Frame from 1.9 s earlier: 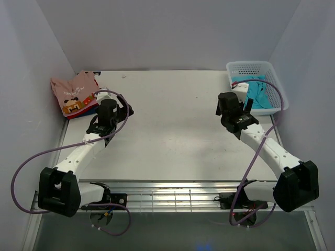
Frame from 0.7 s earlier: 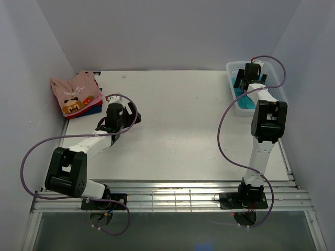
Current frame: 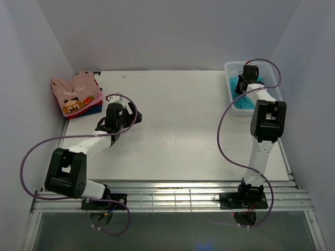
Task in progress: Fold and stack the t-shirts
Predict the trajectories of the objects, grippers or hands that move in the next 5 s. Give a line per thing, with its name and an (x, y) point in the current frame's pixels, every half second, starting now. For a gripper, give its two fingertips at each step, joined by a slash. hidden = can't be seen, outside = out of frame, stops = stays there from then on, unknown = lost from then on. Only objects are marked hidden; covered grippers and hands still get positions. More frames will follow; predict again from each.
turquoise t-shirt: (248, 93) (224, 84) (206, 114) (191, 139) (191, 139) (191, 139) (191, 139) (191, 139) (188, 137) stops
robot's left gripper: (127, 119)/(140, 115) (128, 122)/(141, 117) (124, 121)/(137, 117) (131, 142)/(143, 139) (127, 148)/(140, 144) (129, 149)/(141, 145) (134, 145)/(142, 142) (138, 146)/(138, 146) (131, 125)/(131, 125) (127, 129)/(127, 129) (126, 130)/(126, 130)
robot's right gripper: (240, 92)/(240, 92) (209, 47)/(210, 47) (200, 91)/(200, 90) (215, 135)/(226, 136) (217, 130)/(228, 131) (218, 130)/(229, 131) (216, 132)/(227, 133) (202, 120)/(212, 120) (191, 113)/(200, 111) (193, 119)/(193, 119) (195, 115)/(198, 115)

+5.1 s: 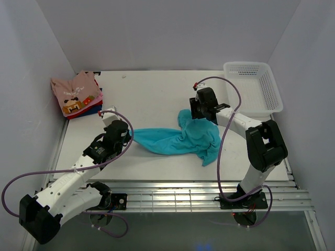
turquoise t-shirt: (186, 138) (186, 137) (186, 136) (181, 142) (182, 151) (182, 151) (182, 151) (182, 151) (185, 152) (188, 153) (188, 153)
robot's left gripper: (126, 130)/(126, 130) (126, 131)/(126, 131) (126, 131)/(126, 131) (120, 131)/(120, 131) (122, 135)/(122, 135) stops
robot's right gripper: (192, 114)/(199, 113) (186, 122)/(191, 121) (198, 111)/(198, 111) (223, 123)/(223, 123) (220, 148)/(234, 149) (207, 137)/(219, 137) (209, 135)/(213, 135) (226, 134)/(226, 134) (235, 158)/(239, 158) (221, 147)/(229, 147) (221, 139)/(229, 140)

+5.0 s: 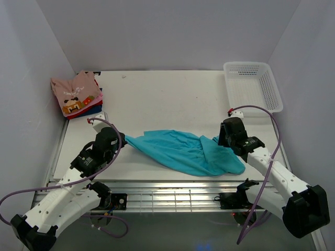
turquoise t-shirt: (188, 153) (188, 153) (188, 153) (188, 152) (182, 127) (158, 102) (92, 146) (118, 147) (170, 133) (186, 149) (181, 153)
robot's left gripper: (123, 134)/(123, 134) (123, 135)/(123, 135) (123, 135)/(123, 135) (122, 135)/(122, 135) (113, 110)/(113, 110) (73, 88)/(73, 88) (78, 101)/(78, 101) (158, 96)/(158, 96) (154, 68)/(154, 68) (147, 115)/(147, 115) (129, 124)/(129, 124)
robot's right gripper: (221, 139)/(228, 139) (215, 140)/(222, 141) (214, 144)/(219, 144) (217, 138)/(217, 138) (228, 90)/(228, 90) (266, 53)/(266, 53) (262, 83)/(263, 82) (221, 114)/(222, 114) (215, 121)/(216, 121) (213, 127)/(213, 127) (205, 139)/(214, 139)

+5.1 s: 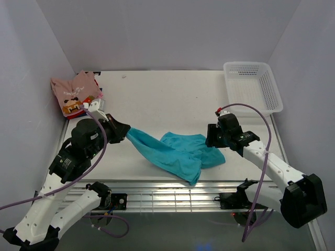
turquoise t-shirt: (180, 154) (180, 154) (179, 154) (181, 143) (189, 135) (196, 140) (181, 150) (175, 146) stops
robot's left gripper: (129, 126)/(129, 126) (127, 126)/(127, 126) (125, 126)/(125, 126) (128, 128)/(128, 128) (109, 119)/(109, 119) (89, 126)/(89, 126) (115, 113)/(115, 113) (108, 110)/(122, 104) (132, 102)/(132, 102) (172, 112)/(172, 112) (172, 123)/(172, 123)
robot's right gripper: (206, 142)/(215, 142) (213, 152)/(224, 152) (219, 154)/(219, 154) (226, 109)/(226, 109) (262, 85)/(262, 85) (289, 93)/(290, 93) (239, 88)/(239, 88) (212, 82)/(224, 81) (214, 92)/(215, 92) (204, 105)/(204, 105) (194, 105)/(194, 105)

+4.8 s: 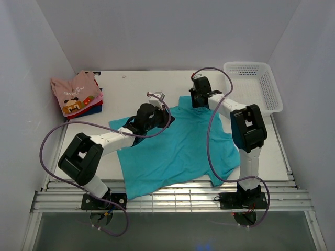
turquoise t-shirt: (174, 147) (174, 145) (174, 143) (174, 142) (174, 142) (174, 142) (174, 142) (174, 142) (172, 142) (170, 142) (169, 141)
robot's left gripper: (174, 119)/(174, 119) (163, 126)/(163, 126) (155, 127)/(155, 127) (157, 128)/(157, 128) (184, 113)/(184, 113) (194, 108)/(194, 108) (194, 104)/(194, 104) (183, 107)/(183, 107) (180, 99)/(180, 99) (183, 94)/(183, 94) (187, 94)/(187, 94)
robot's right gripper: (195, 104)/(195, 104) (188, 97)/(188, 97) (186, 93)/(186, 93) (193, 88)/(194, 88) (206, 86)/(207, 86) (212, 120)/(212, 120) (211, 132)/(211, 132) (204, 141)/(204, 141) (197, 153)/(197, 153) (183, 159)/(183, 159) (183, 151)/(184, 150)

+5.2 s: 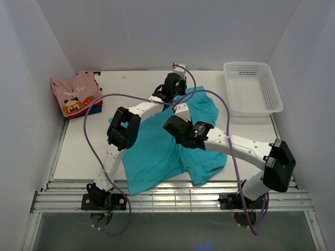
turquoise t-shirt: (169, 141) (170, 141) (170, 141) (171, 139) (177, 128) stops
robot's left gripper: (185, 86)/(185, 86) (148, 106)/(148, 106) (130, 130)/(130, 130) (122, 130)/(122, 130) (126, 110)/(126, 110) (132, 100)/(132, 100) (182, 94)/(182, 95) (196, 124)/(196, 124) (197, 127)/(197, 127) (195, 128)/(195, 128) (156, 97)/(167, 97)
robot's right gripper: (181, 135)/(188, 134) (204, 111)/(204, 111) (207, 105)/(207, 105) (207, 103)/(207, 103) (216, 98)/(216, 98) (215, 98)/(221, 98) (206, 129)/(213, 128) (210, 159)/(216, 159) (212, 167)/(212, 167) (207, 168)/(213, 168) (207, 121)/(217, 121)

